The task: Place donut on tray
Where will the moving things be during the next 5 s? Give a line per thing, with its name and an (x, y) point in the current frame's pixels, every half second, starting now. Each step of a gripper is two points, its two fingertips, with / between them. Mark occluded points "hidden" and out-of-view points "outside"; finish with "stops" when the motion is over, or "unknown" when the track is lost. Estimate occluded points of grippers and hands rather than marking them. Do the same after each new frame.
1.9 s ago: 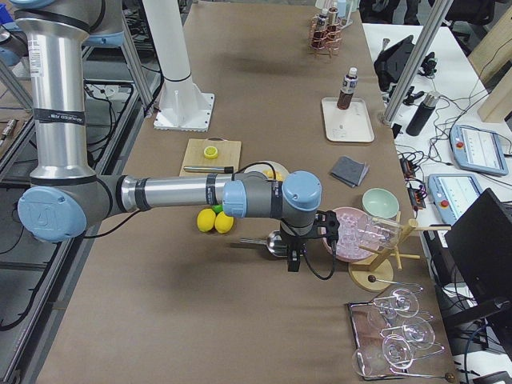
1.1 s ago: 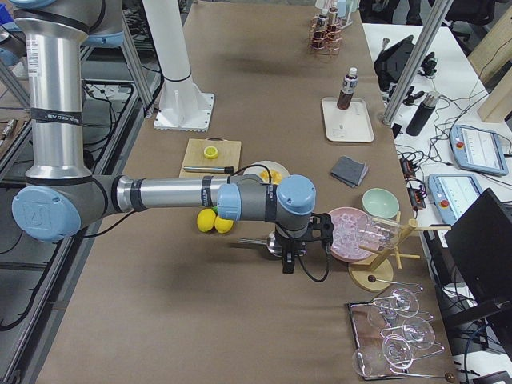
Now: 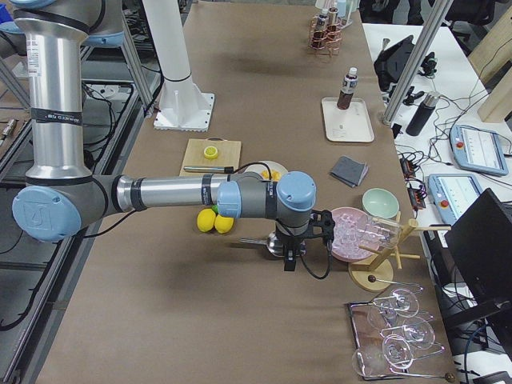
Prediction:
white plate: (266, 181) (266, 181) (266, 181) (266, 181) (266, 181) (266, 181) (266, 181) (266, 181) (266, 180) (270, 167) (273, 154)
black robot gripper: (290, 270)/(290, 258) (288, 266)/(288, 253) (286, 253)/(286, 241) (285, 229)/(285, 218) (277, 218)/(278, 207) (270, 206)/(271, 195) (268, 206)/(269, 195) (267, 206)/(268, 195) (266, 205)/(267, 195) (271, 189)/(272, 180) (276, 172)/(277, 164)

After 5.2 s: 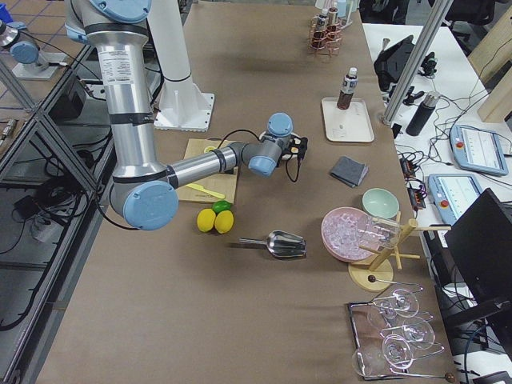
white plate: (274, 150) (296, 132) (323, 127) (347, 122) stops
black robot gripper: (278, 166)/(279, 158) (294, 151)/(296, 143) (318, 142)/(319, 134) (339, 133)/(341, 125) (341, 131)/(342, 124) (342, 129)/(343, 122) (342, 132)/(343, 123) (344, 136)/(345, 127) (347, 143)/(348, 134) (330, 175)/(334, 168) (314, 207)/(319, 201)

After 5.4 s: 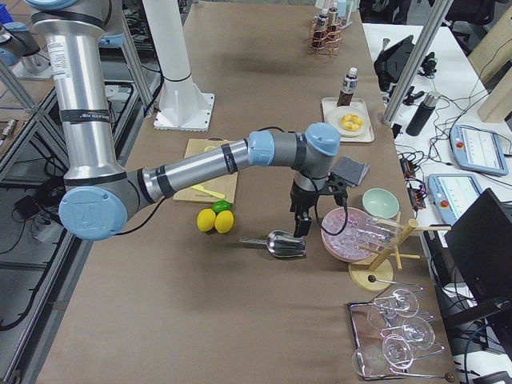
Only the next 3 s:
black robot gripper: (299, 236)/(306, 231) (292, 254)/(298, 248) (285, 272)/(291, 266) (278, 288)/(284, 282) stops

